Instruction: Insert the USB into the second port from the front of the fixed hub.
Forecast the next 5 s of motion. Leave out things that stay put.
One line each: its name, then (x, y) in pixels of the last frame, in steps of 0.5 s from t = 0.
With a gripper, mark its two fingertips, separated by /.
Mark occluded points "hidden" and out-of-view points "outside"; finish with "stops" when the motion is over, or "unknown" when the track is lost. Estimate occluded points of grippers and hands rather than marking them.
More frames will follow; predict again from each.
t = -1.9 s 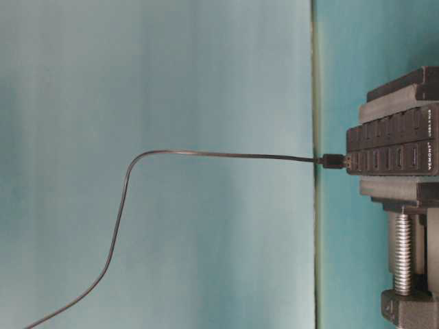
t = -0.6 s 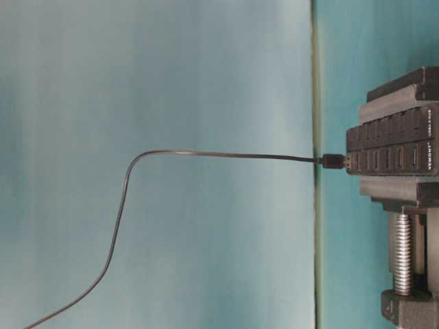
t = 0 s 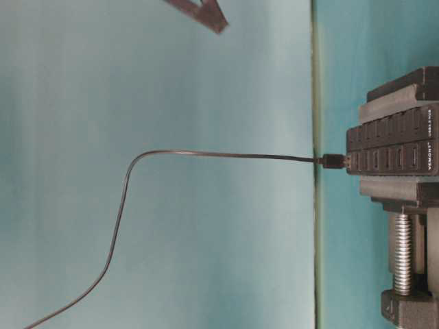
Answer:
black USB plug with cable: (335, 161) (335, 161) (335, 161) (335, 161) (335, 161) (335, 161) (335, 161) (335, 161) (335, 162) (326, 162) (297, 163)
robot's right gripper: (221, 26)/(221, 26) (251, 75)/(251, 75) (285, 114)/(285, 114) (296, 125)/(296, 125) (307, 140)/(303, 139) (318, 155)/(293, 148) (336, 161)/(310, 153) (336, 164)/(313, 157) (322, 166)/(319, 165) (321, 166)/(318, 165) (284, 168)/(282, 167)

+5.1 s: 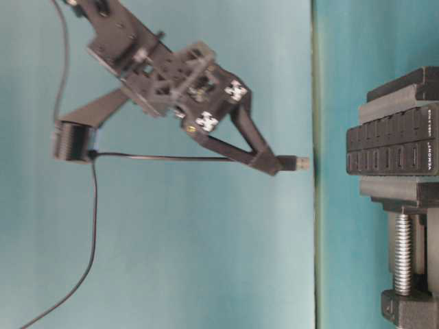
black USB plug with cable: (288, 163) (282, 162) (280, 162) (291, 162) (326, 163) (344, 162) (358, 159) (370, 157) (370, 158) stops
robot's right gripper: (276, 167)/(274, 166) (268, 166)/(267, 165) (264, 167)/(263, 166) (274, 166)/(273, 165) (313, 170)/(311, 169) (340, 162)/(337, 161) (344, 164)/(341, 163) (351, 164)/(348, 163) (352, 165)/(349, 164) (351, 164)/(349, 164) (355, 164)/(353, 164)

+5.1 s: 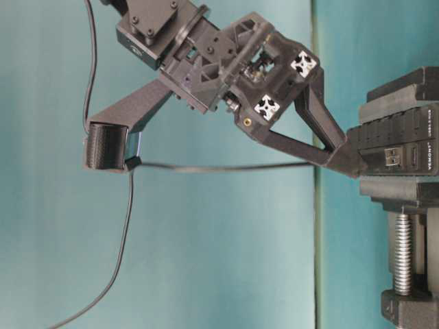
black USB plug with cable: (373, 160) (375, 161) (376, 162) (382, 160) (385, 158) stops
robot's right gripper: (355, 166)/(353, 165) (360, 171)/(357, 170) (368, 162)/(365, 161) (377, 154)/(374, 153) (378, 153)/(375, 152) (385, 150)/(382, 149) (391, 147)/(388, 146) (383, 154)/(379, 153) (402, 161)/(367, 153) (400, 162)/(366, 154) (375, 144)/(346, 139)

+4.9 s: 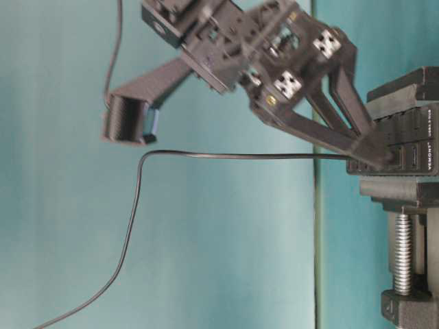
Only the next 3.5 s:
robot's right gripper: (387, 152)/(356, 147) (336, 122)/(315, 122) (319, 96)/(301, 101) (316, 96)/(299, 102) (320, 93)/(302, 100) stops

